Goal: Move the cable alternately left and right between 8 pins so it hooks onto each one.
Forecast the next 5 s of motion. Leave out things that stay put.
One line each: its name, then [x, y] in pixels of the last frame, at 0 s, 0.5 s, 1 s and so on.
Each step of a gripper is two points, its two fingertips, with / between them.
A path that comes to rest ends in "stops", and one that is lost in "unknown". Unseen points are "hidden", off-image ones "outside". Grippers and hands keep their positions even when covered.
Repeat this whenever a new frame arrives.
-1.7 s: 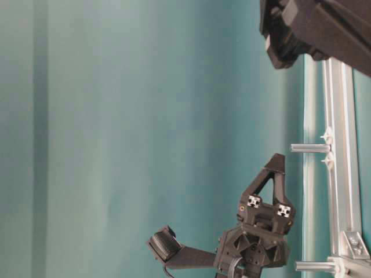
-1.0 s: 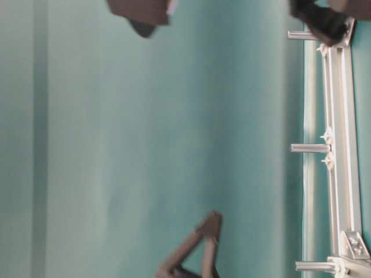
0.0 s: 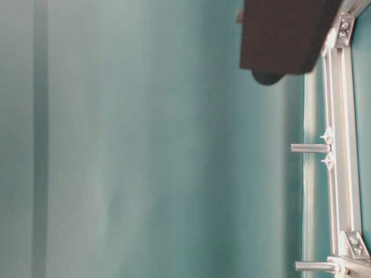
white cable: hidden hidden hidden [363, 49] hidden hidden hidden hidden hidden hidden [357, 258]
robot's right gripper: outside outside outside [356, 75]/[351, 67] outside/[365, 169] outside outside outside outside outside [343, 271]/[339, 255]

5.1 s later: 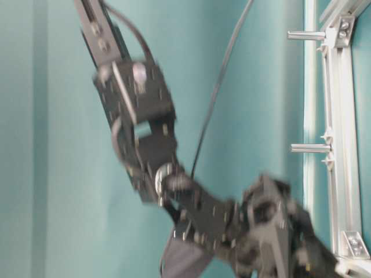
white cable: [354, 268] hidden hidden [312, 273] [315, 264] [322, 254] [320, 253] [318, 257] [327, 257] [335, 216] [328, 191]
robot's right gripper: outside/[337, 268] outside outside outside [307, 269]/[306, 257] [318, 258]/[316, 245] [308, 258]/[307, 245] [304, 258]/[304, 245] [313, 273]/[312, 261] [333, 175]/[330, 166] [324, 144]/[320, 136]

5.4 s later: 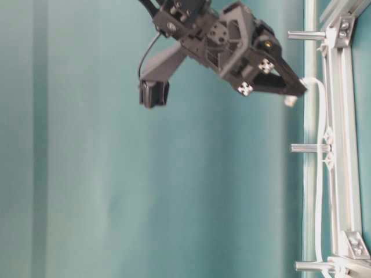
white cable: [319, 173] [303, 167] [299, 158] [299, 154] [305, 153] [312, 153] [318, 153] [320, 151] [322, 150] [325, 148] [325, 148]
robot's right gripper: [301, 94]/[298, 87] [267, 88]/[262, 83] [256, 70]/[251, 68] [258, 60]/[251, 59] [265, 61]/[257, 61] [275, 58]/[267, 58] [286, 39]/[278, 39] [287, 29]/[280, 28] [285, 31]/[277, 34] [316, 24]/[307, 28] [326, 15]/[317, 20]

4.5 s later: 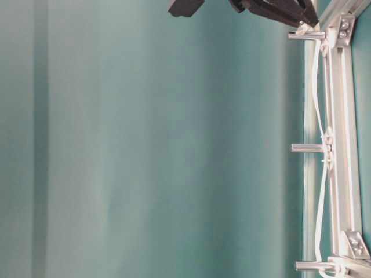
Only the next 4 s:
robot's right gripper: [316, 23]/[308, 28] [325, 15]/[317, 20] [338, 4]/[311, 22] outside/[269, 7] outside/[245, 15] outside/[204, 11] outside outside outside

